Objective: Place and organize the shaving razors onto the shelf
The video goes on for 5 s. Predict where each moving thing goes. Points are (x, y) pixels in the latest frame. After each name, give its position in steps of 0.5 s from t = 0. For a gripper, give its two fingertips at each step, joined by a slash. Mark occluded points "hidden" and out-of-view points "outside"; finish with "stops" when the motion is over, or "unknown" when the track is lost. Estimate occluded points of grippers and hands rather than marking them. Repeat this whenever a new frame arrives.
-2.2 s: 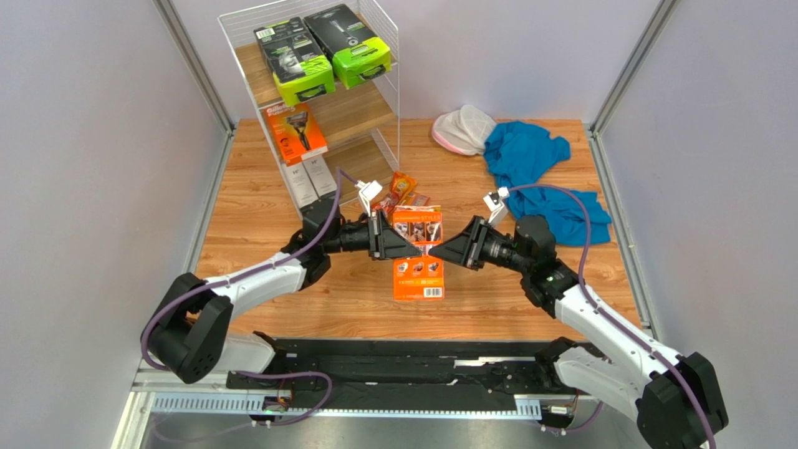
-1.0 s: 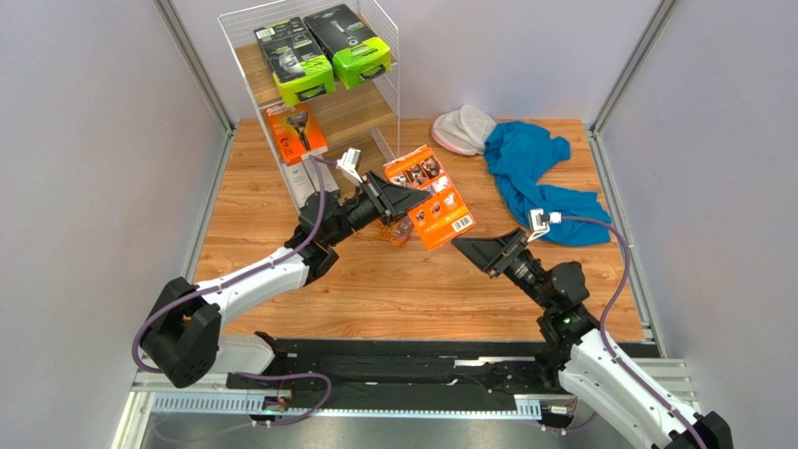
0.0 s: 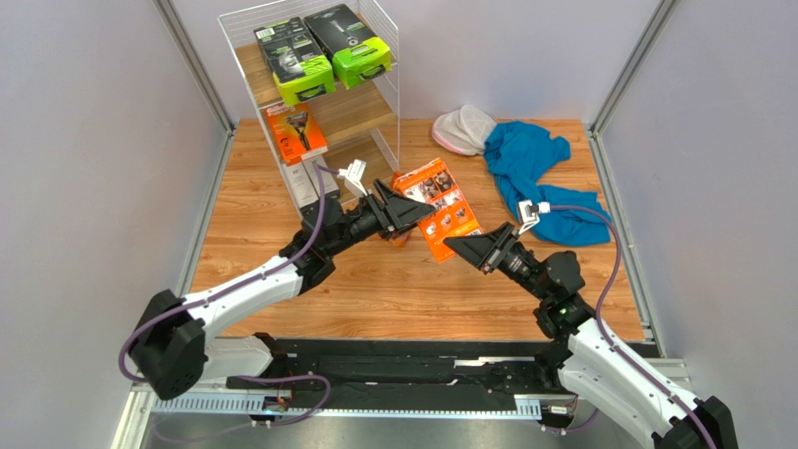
orange razor box: (439, 210) (430, 210) (386, 172) (359, 132) (343, 116) (338, 114) (339, 117) stops
robot's left gripper: (425, 216)/(434, 207) (345, 224)/(369, 210) (300, 255)/(322, 234) (303, 263)/(325, 245) (304, 267)/(327, 252) (303, 270)/(327, 256) (304, 273)/(328, 260) stops
robot's right gripper: (444, 240)/(445, 240) (435, 236)/(437, 237) (394, 193)/(396, 195) (364, 151)/(365, 154) (345, 123)/(347, 127) (343, 127)/(345, 131) (342, 126)/(351, 147) (361, 160)/(371, 181) (401, 201)/(418, 219) (408, 220)/(427, 238) (404, 214)/(408, 218)

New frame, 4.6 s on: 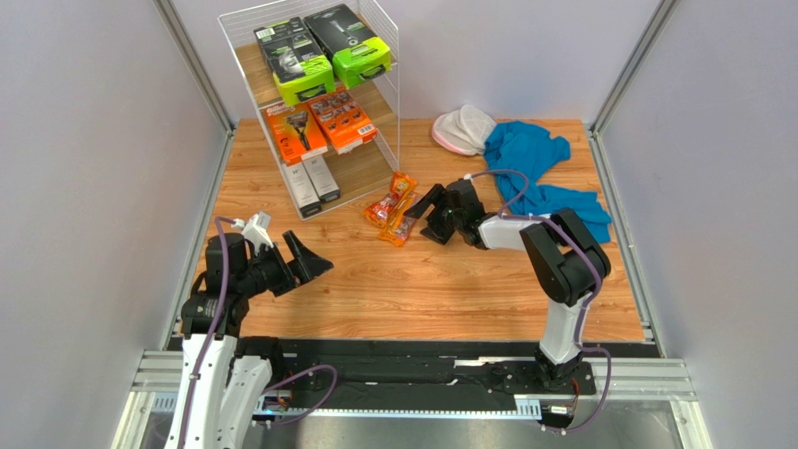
orange razor packet: (404, 218) (399, 218) (404, 232) (389, 253) (372, 271) (368, 276) (368, 263) (370, 254) (370, 251) (385, 239) (386, 233)
robot's left gripper: (307, 276)/(331, 264) (309, 276)/(331, 264) (319, 273)/(339, 262) (343, 265)/(361, 257) (358, 262)/(372, 256) (365, 256)/(365, 256) (358, 241)/(358, 241) (358, 228)/(358, 228) (356, 228)/(356, 228) (344, 250)/(358, 231) (315, 248)/(340, 235)
robot's right gripper: (406, 213)/(422, 230) (406, 216)/(406, 216) (414, 234)/(414, 234) (395, 241)/(395, 241) (372, 273)/(372, 273) (372, 274)/(373, 274) (392, 269)/(407, 265) (367, 290)/(387, 283) (370, 266)/(375, 264) (389, 256)/(390, 256) (388, 249)/(389, 249)

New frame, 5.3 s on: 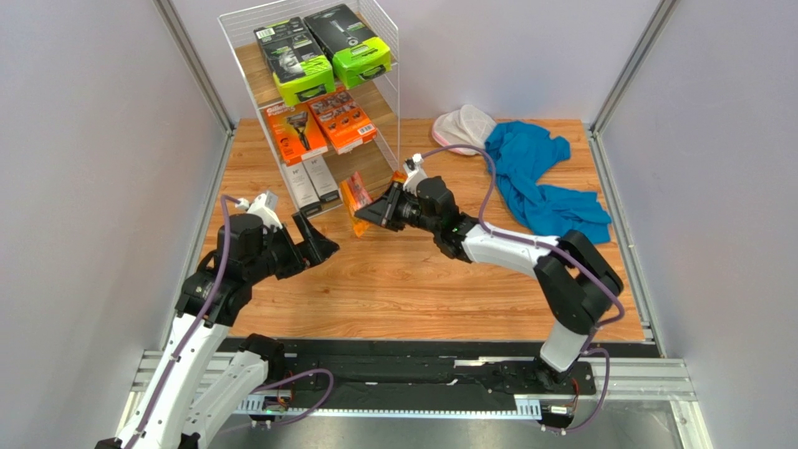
orange razor packet: (357, 203) (343, 181) (339, 171) (341, 169) (350, 182) (355, 188) (352, 183) stops
orange razor packet: (385, 197) (385, 197) (385, 197) (385, 197) (385, 198) (390, 201) (393, 203) (395, 204) (399, 207) stops
robot's left gripper: (309, 258)/(337, 246) (304, 264)/(332, 254) (305, 274)/(334, 265) (306, 278)/(334, 269) (307, 279)/(334, 270) (309, 282)/(335, 274) (309, 283)/(336, 275) (310, 284)/(336, 276) (312, 285)/(338, 278) (314, 282)/(340, 275) (323, 264)/(348, 261)
robot's right gripper: (358, 213)/(360, 214) (342, 194)/(342, 195) (340, 179)/(341, 180) (342, 176)/(344, 178) (344, 182)/(353, 194) (354, 186)/(364, 200) (360, 189)/(362, 192) (355, 172)/(361, 183) (362, 175)/(377, 194) (379, 183)/(397, 200) (401, 205)/(424, 220)

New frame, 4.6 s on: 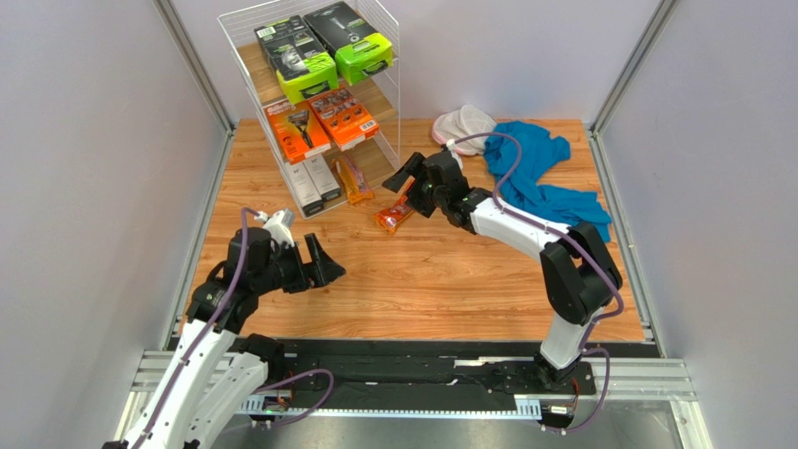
orange razor packet: (403, 210) (403, 210) (399, 207) (403, 217) (403, 237) (383, 261) (370, 278) (368, 282) (373, 262) (373, 252) (372, 252)
robot's left gripper: (317, 276)/(344, 270) (323, 266)/(348, 264) (324, 272)/(348, 269) (327, 271)/(350, 269) (340, 267)/(360, 263) (342, 267)/(361, 261) (345, 267)/(355, 263) (351, 263)/(351, 263) (355, 248)/(355, 248) (357, 238)/(357, 238) (353, 241)/(359, 235)
robot's right gripper: (386, 184)/(407, 200) (402, 200)/(425, 216) (405, 197)/(413, 203) (413, 214)/(413, 214) (398, 219)/(398, 219) (374, 248)/(374, 248) (356, 263)/(356, 263) (350, 266)/(367, 260) (393, 258)/(406, 263) (387, 259)/(389, 265) (383, 264)/(383, 265)

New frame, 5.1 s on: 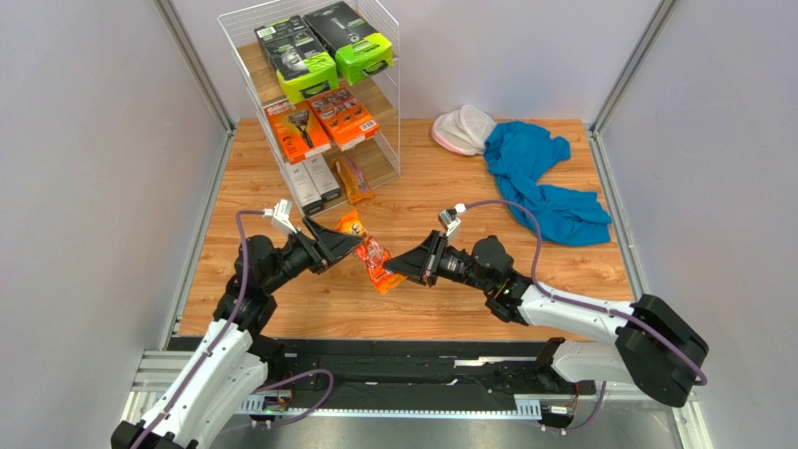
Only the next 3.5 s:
orange razor packet: (372, 252) (380, 227) (364, 185) (360, 161) (366, 158) (372, 161) stops
robot's left gripper: (351, 247)/(360, 237) (328, 259)/(346, 247) (322, 280)/(341, 269) (321, 283)/(341, 272) (324, 286)/(343, 275) (324, 285)/(344, 276) (323, 283)/(345, 275) (319, 239)/(346, 238)
robot's right gripper: (384, 264)/(384, 265) (397, 241)/(398, 242) (382, 195)/(383, 196) (375, 173)/(376, 174) (373, 165)/(376, 170) (376, 168)/(387, 185) (390, 181)/(406, 200) (433, 169)/(463, 183)

